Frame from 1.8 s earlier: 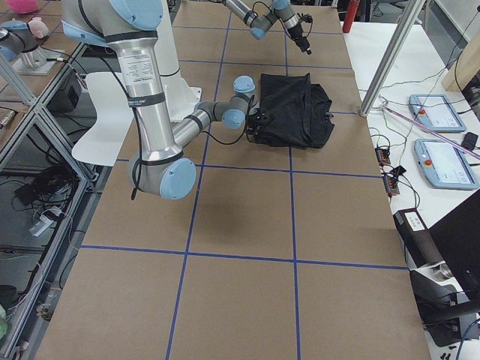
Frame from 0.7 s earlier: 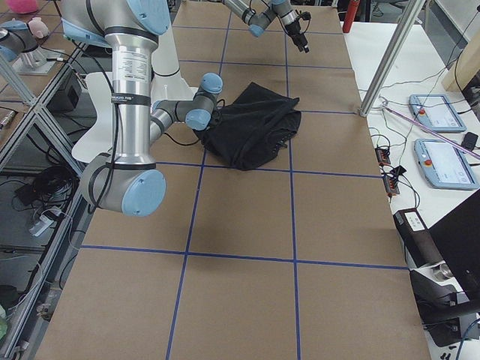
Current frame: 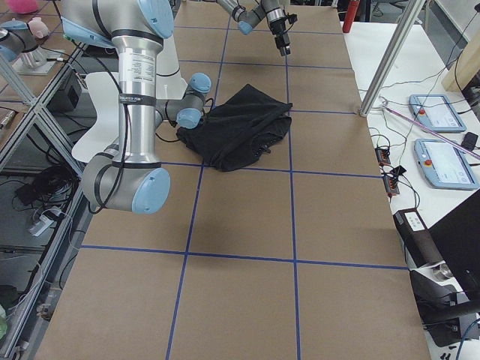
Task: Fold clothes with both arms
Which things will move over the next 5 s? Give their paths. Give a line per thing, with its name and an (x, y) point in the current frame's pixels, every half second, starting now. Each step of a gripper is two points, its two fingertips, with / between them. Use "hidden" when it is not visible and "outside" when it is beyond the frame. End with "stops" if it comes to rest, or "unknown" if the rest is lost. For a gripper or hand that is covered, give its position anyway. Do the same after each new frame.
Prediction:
black shirt: (239, 128) (239, 128) (239, 128) (239, 128) (239, 128) (240, 128) (253, 121) (263, 117) (268, 117) (274, 116) (276, 116)
robot's left gripper: (283, 57)/(287, 55) (258, 72)/(263, 72) (243, 82)/(248, 86) (243, 86)/(246, 89) (245, 87)/(248, 89) (249, 87)/(250, 87) (270, 78)/(270, 79) (307, 83)/(308, 83) (322, 87)/(324, 88) (311, 77)/(316, 78) (299, 66)/(302, 67)
robot's right gripper: (186, 121)/(175, 126) (226, 120)/(210, 128) (249, 122)/(233, 132) (252, 123)/(236, 133) (252, 125)/(236, 135) (253, 126)/(237, 136) (255, 125)/(239, 135) (257, 124)/(241, 134) (260, 120)/(244, 130) (254, 109)/(240, 120) (239, 106)/(234, 115)

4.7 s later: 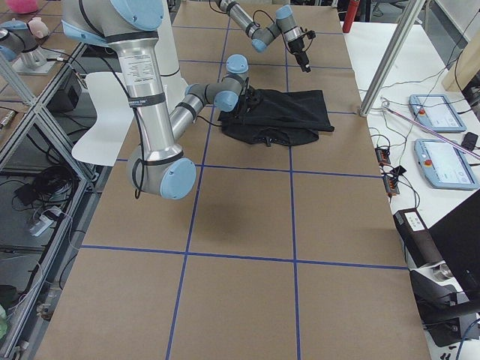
robot's left gripper: (305, 72)/(309, 73) (297, 64)/(300, 65) stops
robot's right gripper: (248, 107)/(237, 118) (234, 109)/(232, 116) (228, 115)/(230, 121) (229, 115)/(231, 120) (228, 117)/(230, 121) (231, 118)/(231, 118) (224, 126)/(224, 126) (220, 124)/(220, 126) (224, 117)/(224, 126) (234, 119)/(236, 126) (237, 123)/(238, 127)

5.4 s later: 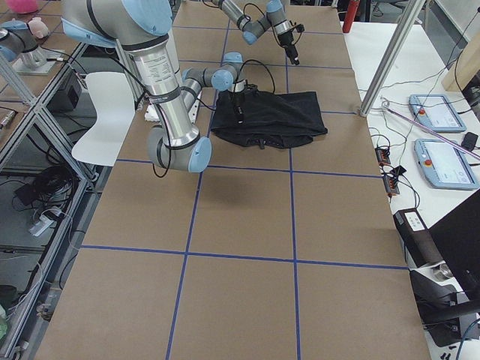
robot's right gripper: (238, 123)/(240, 127) (239, 123)/(241, 127) (242, 125)/(242, 125) (240, 130)/(240, 130) (236, 132)/(236, 132) (242, 126)/(242, 134) (263, 123)/(264, 132) (270, 127)/(271, 136) (271, 135)/(274, 144) (272, 146)/(277, 157) (275, 137)/(275, 148)

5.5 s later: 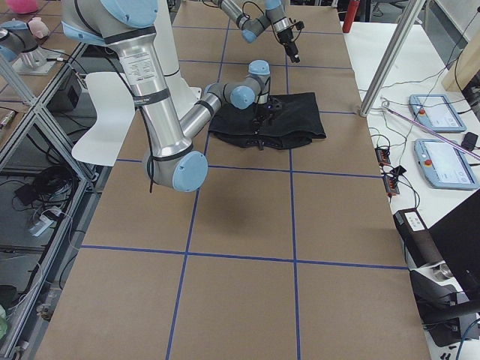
robot's left gripper: (294, 63)/(297, 63) (293, 60)/(296, 59) (289, 58)/(292, 56) (288, 57)/(290, 54) (287, 57)/(289, 54) (287, 57)/(289, 54) (287, 57)/(289, 54) (287, 56)/(289, 54) (285, 57)/(287, 54) (259, 63)/(264, 59) (224, 82)/(230, 81)
robot's right gripper: (268, 126)/(257, 136) (252, 125)/(235, 132) (230, 129)/(214, 136) (223, 129)/(209, 135) (224, 130)/(211, 137) (225, 129)/(213, 136) (225, 131)/(214, 137) (223, 134)/(220, 135) (223, 132)/(223, 132) (223, 130)/(223, 131) (222, 127)/(221, 127)

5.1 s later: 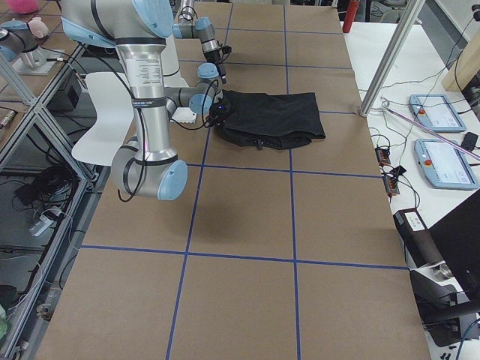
black shirt: (269, 119) (269, 119) (269, 119) (269, 119) (269, 119) (268, 119) (267, 118) (266, 117) (274, 117) (283, 116) (290, 118)
robot's left gripper: (219, 84)/(225, 84) (216, 88)/(221, 89) (221, 90)/(226, 90) (222, 94)/(227, 94) (223, 95)/(226, 95) (224, 93)/(225, 93) (224, 91)/(224, 91) (220, 82)/(220, 82) (248, 76)/(249, 75) (282, 78)/(282, 78) (307, 81)/(309, 81)
robot's right gripper: (222, 126)/(221, 127) (221, 126)/(221, 127) (222, 126)/(221, 127) (222, 126)/(221, 127) (222, 126)/(221, 126) (222, 126)/(221, 127) (222, 125)/(222, 125) (220, 118)/(220, 118) (249, 111)/(248, 112) (290, 115)/(290, 115) (319, 125)/(316, 128)

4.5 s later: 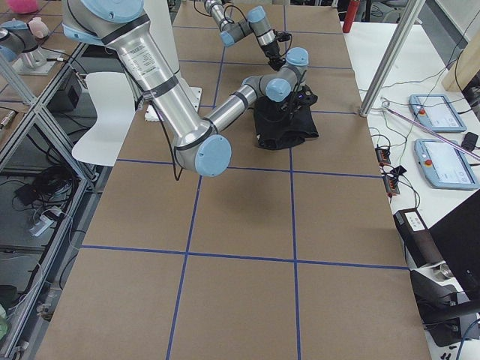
robot's left gripper: (284, 78)/(284, 78) (308, 81)/(311, 81) (314, 74)/(322, 75) (304, 58)/(306, 62) (293, 31)/(288, 38) (288, 9)/(281, 17) (286, 1)/(279, 8) (283, 1)/(278, 7) (277, 3)/(273, 8) stops
robot's right gripper: (293, 116)/(292, 116) (321, 125)/(316, 129) (332, 120)/(321, 131) (326, 139)/(318, 154) (316, 184)/(314, 203) (300, 216)/(303, 240) (290, 223)/(295, 248) (285, 220)/(290, 245) (282, 218)/(287, 242) stops

